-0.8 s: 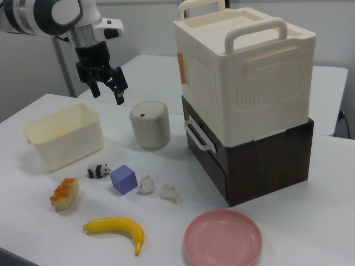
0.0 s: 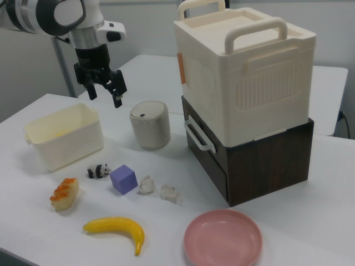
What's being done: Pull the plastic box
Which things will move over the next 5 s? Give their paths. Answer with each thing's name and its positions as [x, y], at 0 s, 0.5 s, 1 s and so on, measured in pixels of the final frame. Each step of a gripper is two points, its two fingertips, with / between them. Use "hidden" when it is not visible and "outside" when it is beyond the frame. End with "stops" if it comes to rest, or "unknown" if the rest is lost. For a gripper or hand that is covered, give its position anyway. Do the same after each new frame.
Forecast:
cream plastic box: [64, 136] [64, 136] [64, 136] [64, 136] [64, 136] [66, 138] [67, 139] [69, 140] [74, 143] [79, 146] [84, 149]
toy panda: [99, 171] [99, 171] [99, 171] [99, 171] [99, 171] [99, 171] [99, 171] [99, 171] [101, 173] [103, 175] [106, 177]
black robot gripper: [93, 99]/[118, 107] [76, 104]/[106, 104] [60, 108]/[92, 101] [48, 108]/[76, 98] [43, 116]/[68, 106] [46, 125]/[72, 114] [50, 133]/[76, 122] [54, 142]/[81, 131] [59, 142]/[87, 132] [65, 141]/[93, 132] [71, 140]/[100, 132]

